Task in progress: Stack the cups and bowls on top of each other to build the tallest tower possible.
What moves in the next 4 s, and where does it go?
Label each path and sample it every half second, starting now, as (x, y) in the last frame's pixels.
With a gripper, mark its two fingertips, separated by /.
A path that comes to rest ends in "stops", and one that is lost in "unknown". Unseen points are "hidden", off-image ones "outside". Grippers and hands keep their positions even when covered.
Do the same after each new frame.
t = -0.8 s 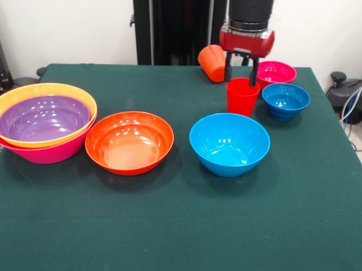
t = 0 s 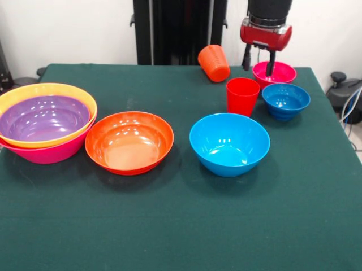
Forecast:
red cup: (243, 97) (243, 97) (243, 97) (243, 97) (243, 97) (239, 93) (236, 91) (234, 93) (231, 93)
gripper: (267, 76)/(251, 71) (251, 77)/(236, 72) (243, 82)/(228, 76) (244, 81)/(229, 76) (243, 83)/(228, 78) (236, 89)/(222, 83) (230, 93)/(216, 87) (228, 94)/(215, 89) (221, 94)/(208, 88)

